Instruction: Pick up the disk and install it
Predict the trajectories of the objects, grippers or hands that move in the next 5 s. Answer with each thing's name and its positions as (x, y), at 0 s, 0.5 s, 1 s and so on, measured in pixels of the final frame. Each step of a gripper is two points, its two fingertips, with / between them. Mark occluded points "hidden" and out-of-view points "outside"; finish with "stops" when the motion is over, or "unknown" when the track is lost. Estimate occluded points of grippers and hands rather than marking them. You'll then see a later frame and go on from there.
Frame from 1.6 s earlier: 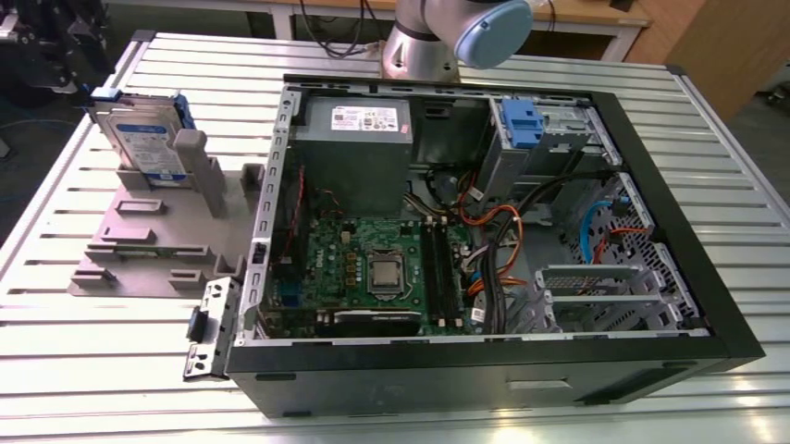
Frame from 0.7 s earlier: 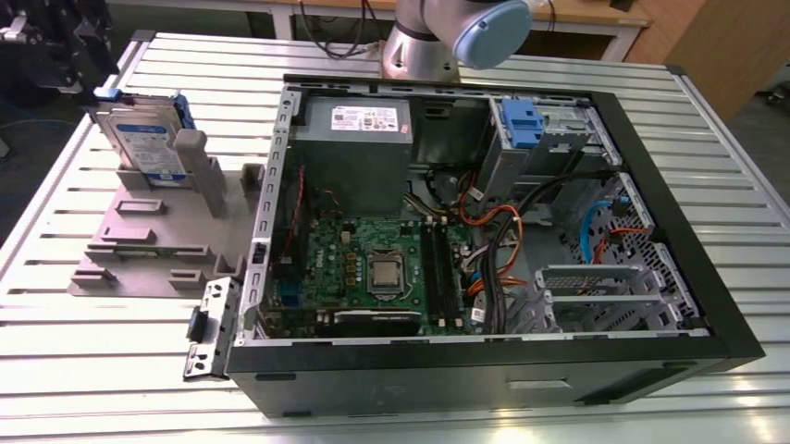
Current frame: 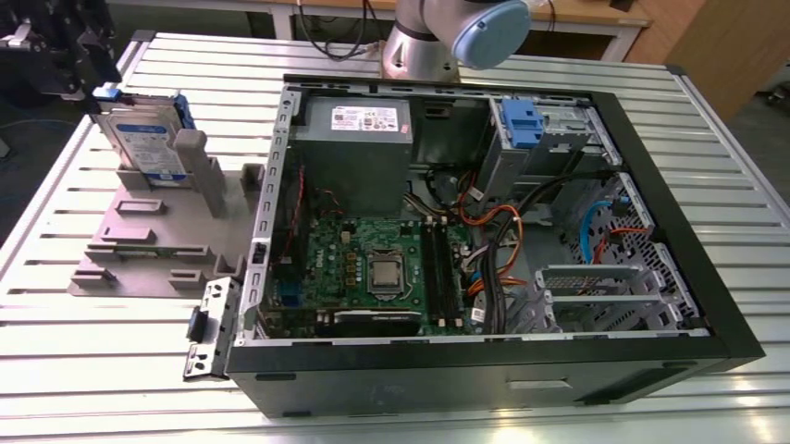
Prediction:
gripper: (114, 83)/(95, 113) (117, 85)/(98, 115) (120, 88)/(102, 117) (122, 91)/(104, 120) (124, 96)/(106, 125) (127, 102)/(109, 131) stops

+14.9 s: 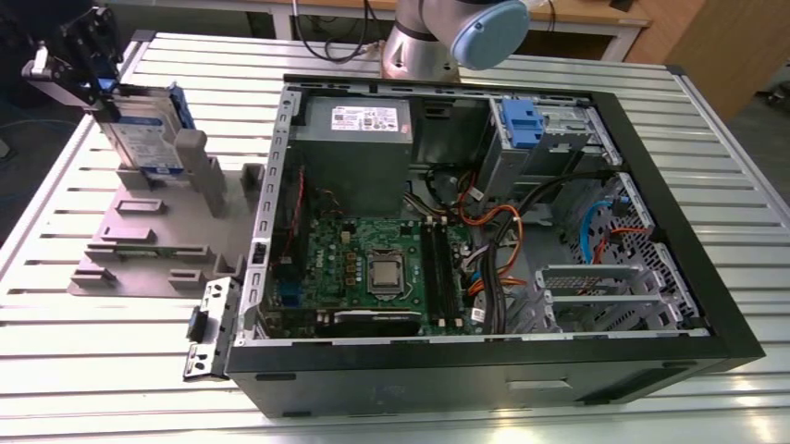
hard disk in blue caddy: (147, 132) (146, 130) (145, 129) (144, 127) (144, 126) (143, 124) (141, 121) stops
gripper: (122, 106)/(112, 121) (120, 104)/(111, 119) (119, 102)/(110, 117) (118, 100)/(109, 115) (117, 98)/(107, 112) (115, 96)/(106, 110) (114, 93)/(104, 108) (113, 91)/(103, 105) stops

